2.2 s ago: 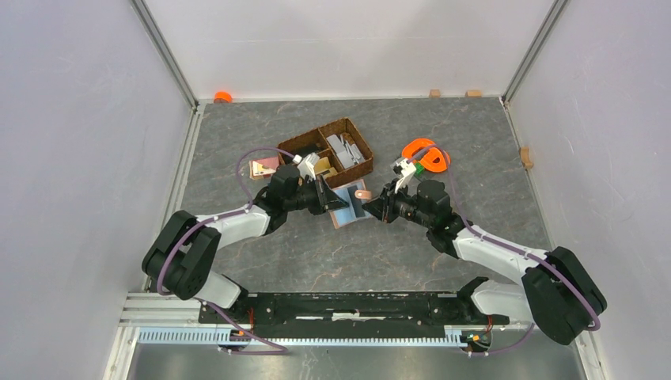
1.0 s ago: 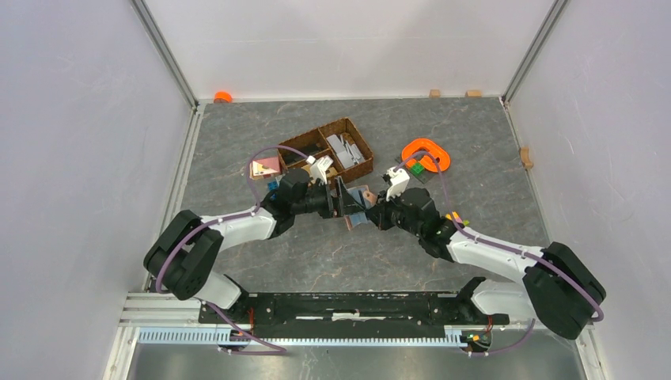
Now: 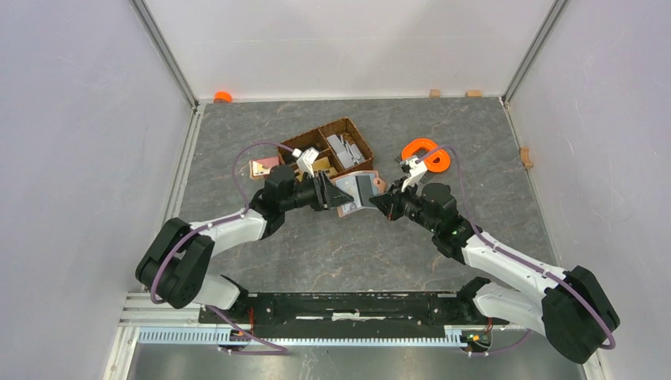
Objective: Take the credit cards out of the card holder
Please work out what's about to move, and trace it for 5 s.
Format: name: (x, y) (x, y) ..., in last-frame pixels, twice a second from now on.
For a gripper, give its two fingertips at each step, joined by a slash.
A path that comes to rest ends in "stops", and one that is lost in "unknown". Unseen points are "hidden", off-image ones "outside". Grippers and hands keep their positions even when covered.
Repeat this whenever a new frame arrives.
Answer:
tan card holder: (358, 193) (355, 196) (353, 198) (351, 198) (351, 199) (352, 200) (354, 200) (361, 200) (363, 200) stops
white credit card: (347, 196) (344, 199) (341, 201) (340, 203) (339, 203) (338, 204) (341, 204) (347, 204) (350, 205) (353, 206) (355, 208)
black credit card: (366, 191) (363, 194) (361, 195) (360, 196) (360, 197) (360, 197) (363, 197) (371, 196) (374, 197) (376, 198) (379, 201)
robot's left gripper: (347, 198)/(352, 198) (343, 193)/(346, 193) (339, 198)/(343, 198) (340, 198)/(340, 198) (340, 199)/(340, 199) (338, 201)/(338, 201) (342, 201)/(342, 201) (350, 201)/(350, 201) (353, 201)/(353, 201) (354, 203)/(354, 203) (356, 205)/(356, 205)
robot's right gripper: (372, 197)/(372, 197) (370, 200)/(370, 200) (368, 202)/(368, 201) (368, 202)/(368, 202) (375, 197)/(382, 194) (376, 194)/(385, 188) (361, 211)/(365, 207) (358, 212)/(361, 208) (361, 208)/(362, 204) stops

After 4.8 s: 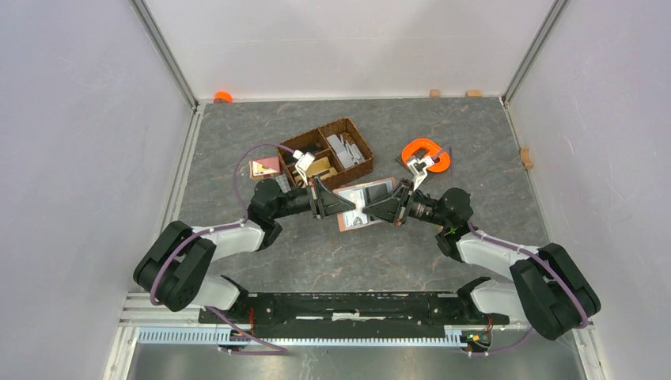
tan card holder: (367, 204) (367, 205) (365, 206) (364, 206) (357, 204) (341, 199) (324, 196) (312, 195) stops
white credit card: (354, 208) (355, 209) (362, 208) (361, 208) (367, 203) (378, 186) (373, 161) (357, 145) (345, 141) (349, 149) (348, 152)
black credit card: (379, 200) (379, 202) (379, 203) (378, 203) (371, 200) (353, 194) (334, 190) (322, 187) stops
robot's left gripper: (355, 205)/(355, 205) (357, 205)/(357, 205) (357, 206)/(357, 206) (356, 206)/(356, 206) (356, 207)/(356, 207) (338, 199)/(338, 199) (318, 193)/(318, 193) (311, 195)/(311, 195) (306, 194)/(306, 194) stops
robot's right gripper: (363, 209)/(363, 208) (363, 207)/(363, 207) (370, 205)/(370, 205) (370, 206)/(371, 203) (367, 208)/(367, 208) (387, 195)/(387, 195) (390, 179)/(390, 179) (367, 148)/(367, 148) (349, 137)/(349, 137) (351, 146)/(351, 146) (351, 147)/(356, 147)

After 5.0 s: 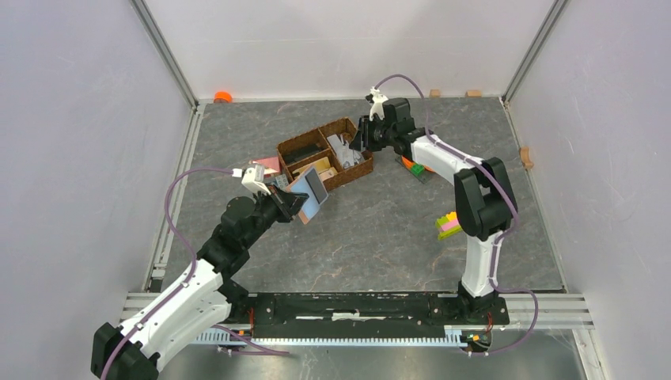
tan card holder: (308, 195) (310, 196) (324, 198) (333, 196) (341, 192) (346, 194) (356, 202) (359, 205) (363, 202) stops
black credit card: (317, 188) (320, 189) (334, 192) (344, 191) (353, 186) (357, 189) (370, 198) (372, 200) (376, 200) stops
robot's left gripper: (305, 194)/(305, 194) (308, 196)/(308, 196) (319, 198)/(319, 198) (332, 189)/(332, 189) (338, 193)/(338, 193) (341, 197)/(341, 197) (349, 204)/(349, 204) (350, 205)/(350, 205) (327, 192)/(335, 193) (331, 193)/(336, 194) (359, 205)/(359, 205)
robot's right gripper: (351, 146)/(357, 145) (359, 165)/(379, 158) (370, 194)/(392, 188) (382, 205)/(403, 199) (379, 206)/(398, 197) (378, 206)/(391, 196) (377, 210)/(385, 196) (380, 206)/(380, 205) (385, 203)/(385, 203) (392, 205)/(392, 205) (385, 206)/(385, 206)

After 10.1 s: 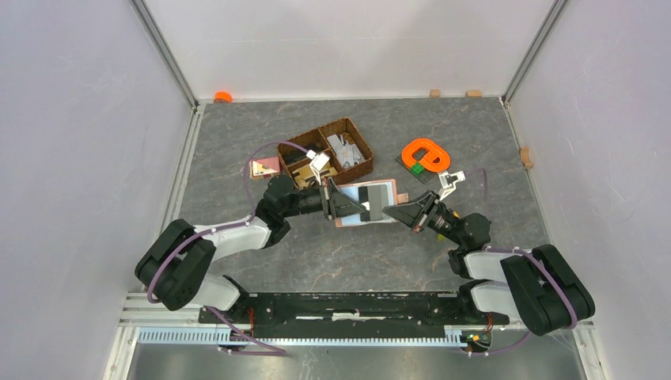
tan card holder: (366, 203) (372, 201) (385, 196) (395, 196) (395, 195) (392, 195) (389, 198) (381, 199) (377, 200) (372, 201) (367, 200)
black credit card: (370, 204) (363, 199) (348, 187) (321, 157) hidden hidden hidden (302, 152) stops
robot's left gripper: (365, 207)/(365, 207) (358, 202)/(358, 202) (346, 195)/(346, 195) (317, 155)/(317, 155) (307, 137)/(307, 137) (299, 145)/(299, 145) (294, 133)/(304, 146) (318, 167)/(342, 168) (359, 193)/(369, 195) (367, 198)/(367, 198) (363, 196)/(363, 196)
robot's right gripper: (384, 208)/(384, 208) (390, 205)/(390, 205) (402, 202)/(402, 202) (408, 203)/(408, 203) (408, 202)/(408, 202) (407, 202)/(407, 202) (404, 204)/(404, 204) (398, 205)/(398, 205) (394, 205)/(394, 205) stops

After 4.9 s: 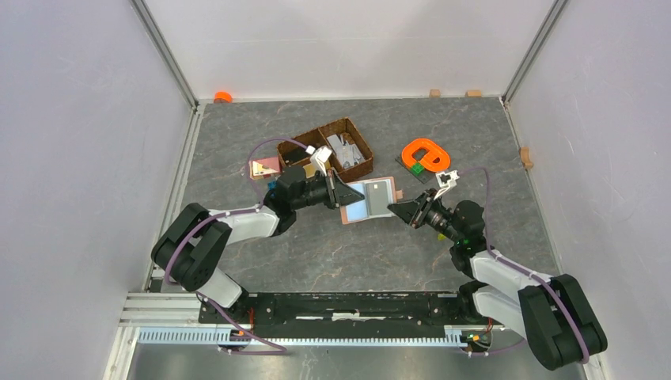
robot's right gripper: (389, 205)/(391, 204) (387, 205)/(387, 205) (383, 207)/(383, 207) (379, 209)/(379, 209) (376, 211)/(376, 211) (375, 211)/(375, 211) (375, 210)/(377, 209) (374, 213)/(380, 209) (371, 215)/(378, 210) (375, 210)/(377, 209) (374, 210)/(375, 210)

